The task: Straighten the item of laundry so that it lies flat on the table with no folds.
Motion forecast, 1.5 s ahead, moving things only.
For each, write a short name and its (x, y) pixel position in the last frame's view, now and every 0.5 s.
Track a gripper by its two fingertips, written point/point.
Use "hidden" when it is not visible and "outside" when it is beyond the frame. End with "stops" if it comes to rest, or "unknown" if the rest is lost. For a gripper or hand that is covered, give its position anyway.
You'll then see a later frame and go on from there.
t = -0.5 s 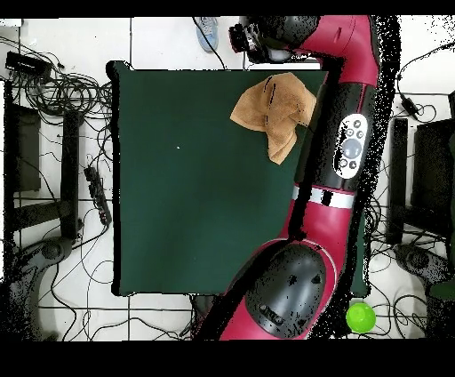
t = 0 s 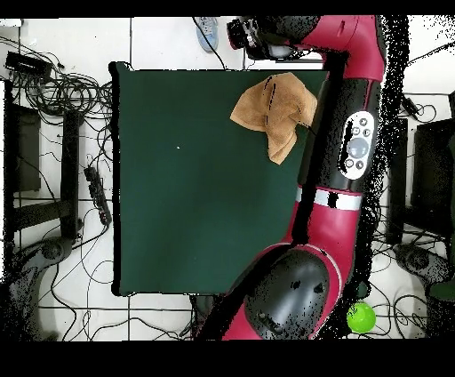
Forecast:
gripper: (248, 33)/(265, 28) (251, 15)/(270, 8) (261, 5)/outside (278, 1)/outside

